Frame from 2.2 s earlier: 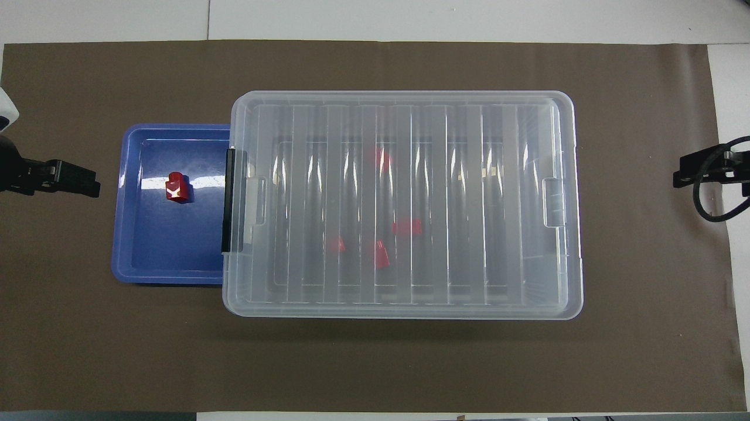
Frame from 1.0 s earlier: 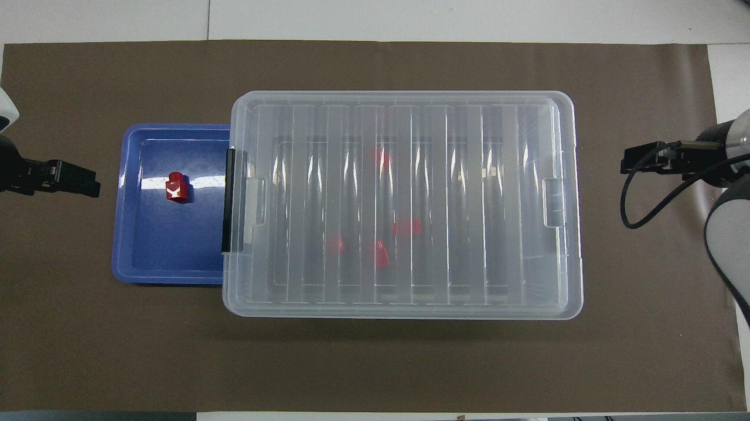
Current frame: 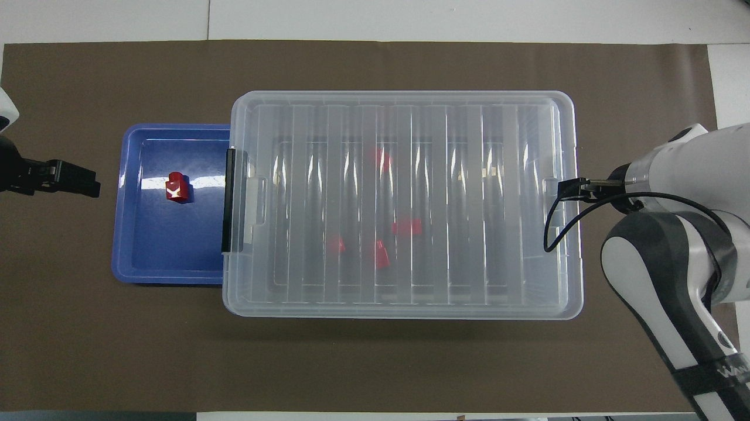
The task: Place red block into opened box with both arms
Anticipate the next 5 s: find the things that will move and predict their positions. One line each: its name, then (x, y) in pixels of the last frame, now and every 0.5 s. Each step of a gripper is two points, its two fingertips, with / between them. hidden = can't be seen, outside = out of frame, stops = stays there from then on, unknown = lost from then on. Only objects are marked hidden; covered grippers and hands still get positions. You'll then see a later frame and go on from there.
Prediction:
clear ribbed plastic lid: (403, 205) (430, 205) (478, 206) (512, 207) (521, 207) stops
red block: (177, 187) (177, 187) (177, 187) (177, 187) (177, 187) (177, 187) (176, 187) (156, 182) (168, 181) (267, 188) (306, 193)
robot's left gripper: (88, 187)/(25, 186) (98, 188)/(35, 185) (110, 175)/(50, 173) (148, 182)/(97, 181) (174, 185)/(129, 185) (187, 185)/(146, 188) (178, 187)/(163, 188) (158, 183)/(141, 184) (154, 169)/(134, 169) (270, 189)/(251, 187) (307, 190)/(291, 189)
robot's right gripper: (616, 198)/(567, 194) (640, 195)/(591, 194) (684, 196)/(635, 197) (723, 199)/(673, 203) (733, 201)/(683, 206) (736, 201)/(687, 206) (745, 181)/(692, 188) (738, 180)/(675, 183) (739, 190)/(676, 192) (746, 189)/(683, 190) (746, 189)/(683, 190)

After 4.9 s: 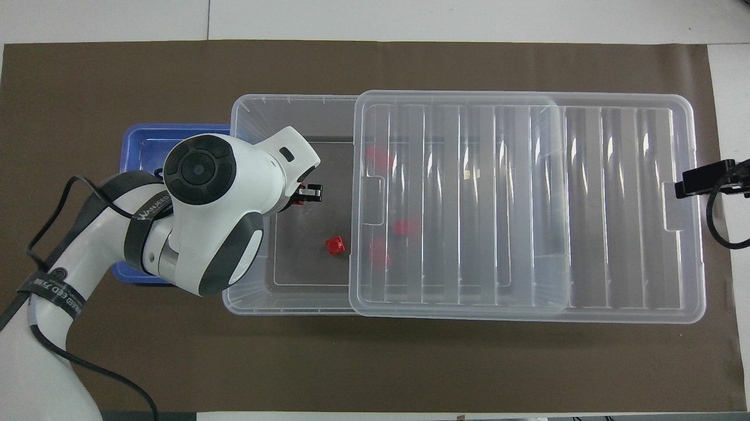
clear ribbed plastic lid: (526, 207) (526, 207) (526, 207) (526, 207) (526, 207) (526, 207) (526, 207) (525, 207) (514, 206) (474, 204) (440, 203)
robot's left gripper: (303, 189)/(286, 188) (317, 192)/(302, 192) (315, 187)/(298, 188) (325, 176)/(282, 180) (306, 178)/(256, 182) (240, 179)/(185, 182) (175, 174)/(119, 172) (129, 166)/(70, 166) (89, 177)/(25, 175) (89, 187)/(24, 185) (88, 190)/(24, 189)
robot's right gripper: (746, 189)/(683, 190) (746, 189)/(683, 190) (746, 189)/(683, 190) (746, 189)/(683, 190) (746, 189)/(683, 190) outside/(697, 189) (724, 196)/(715, 197) (710, 198)/(710, 198) (692, 194)/(692, 194) (654, 190)/(653, 190) (617, 189)/(616, 189)

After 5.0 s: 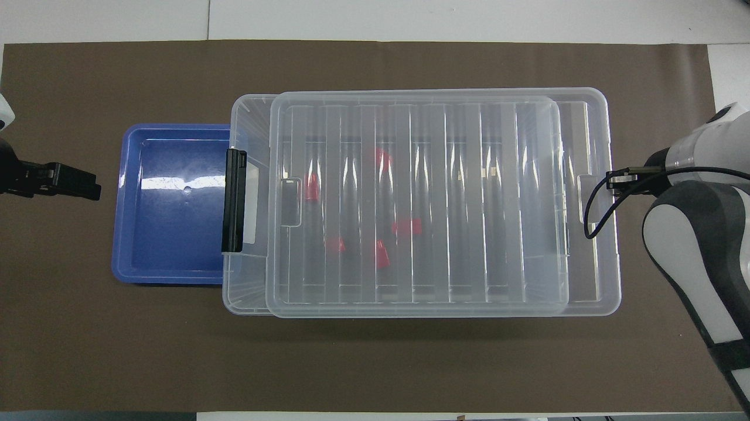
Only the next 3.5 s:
clear ribbed plastic lid: (442, 203) (423, 203) (397, 205) stops
robot's right gripper: (619, 189)/(618, 189) (596, 190)/(596, 190) (579, 192)/(579, 192) (590, 192)/(590, 192) (669, 198)/(668, 198) (730, 207)/(689, 202) outside/(689, 191) outside/(691, 193)

